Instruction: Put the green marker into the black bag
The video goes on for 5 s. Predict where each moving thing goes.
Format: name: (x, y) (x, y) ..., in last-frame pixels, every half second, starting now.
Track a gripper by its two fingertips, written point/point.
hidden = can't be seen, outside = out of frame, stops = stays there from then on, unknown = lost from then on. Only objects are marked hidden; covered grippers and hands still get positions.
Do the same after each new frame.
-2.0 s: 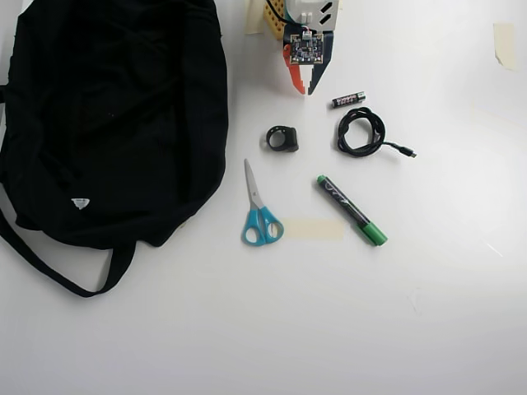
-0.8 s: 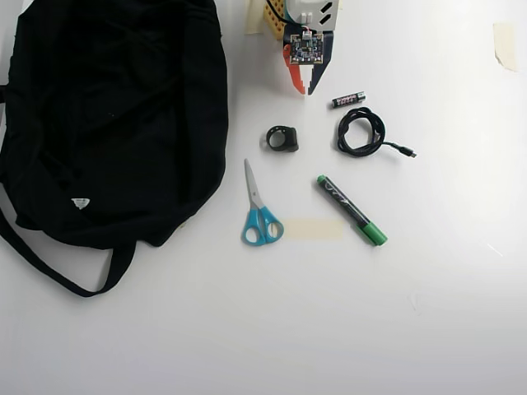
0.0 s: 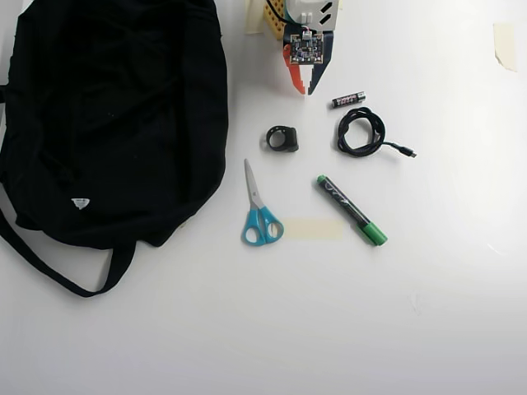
gripper: (308, 94)/(308, 94) (308, 94)/(308, 94) (322, 115)/(321, 115) (343, 132)/(343, 132) (365, 188)/(363, 188) (373, 222)/(367, 222) (368, 223)/(362, 223) (367, 224)/(361, 224) (358, 187)/(355, 189) (347, 162)/(343, 164) (347, 161)/(346, 161)

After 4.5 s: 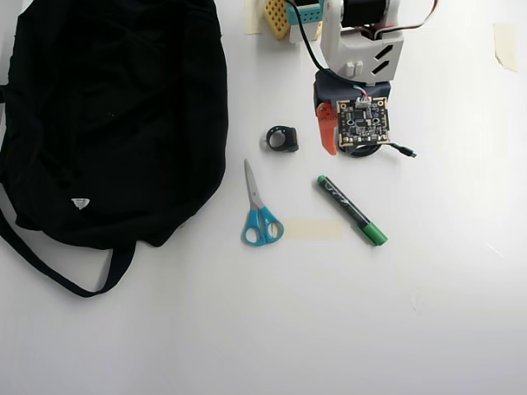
gripper: (347, 162)/(343, 164) (347, 161)/(346, 161) (346, 160)/(346, 160) (344, 160)/(341, 165) (338, 167)/(331, 179) (357, 187)/(350, 202) (382, 175)/(377, 193) (377, 194)/(370, 212) (364, 198)/(355, 215) (358, 197)/(349, 214) (355, 198)/(347, 215)

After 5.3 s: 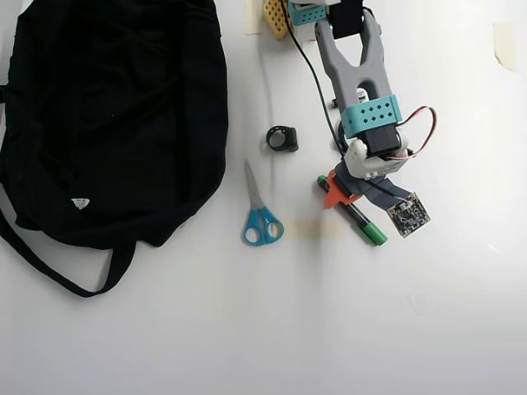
green marker: (352, 211) (352, 211) (355, 206) (360, 201) (371, 196) (372, 178) (359, 140) (330, 122) (290, 118) (221, 78) (153, 39)
gripper: (356, 198)/(347, 215) (356, 198)/(347, 215) (355, 198)/(353, 202) (356, 194)/(354, 198) (371, 186)/(369, 190) (359, 181)/(356, 186) (355, 134)/(351, 139) (347, 114)/(343, 118) (297, 124)/(291, 126) (242, 114)/(235, 114) (170, 63)/(165, 60)

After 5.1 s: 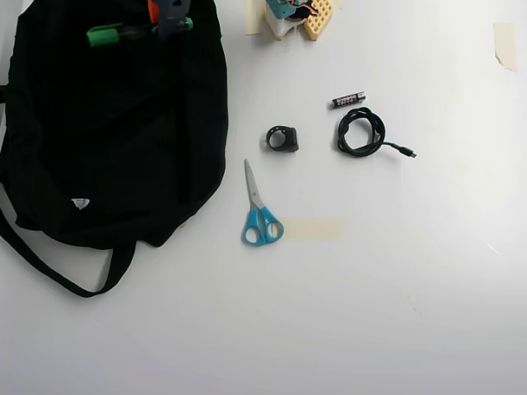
green marker: (139, 31) (129, 62) (124, 81) stops
gripper: (154, 43)/(148, 39) (116, 53)/(112, 49) (185, 86)/(184, 86) (280, 99)/(280, 99) (305, 90)/(304, 90) (303, 93)/(303, 93) stops

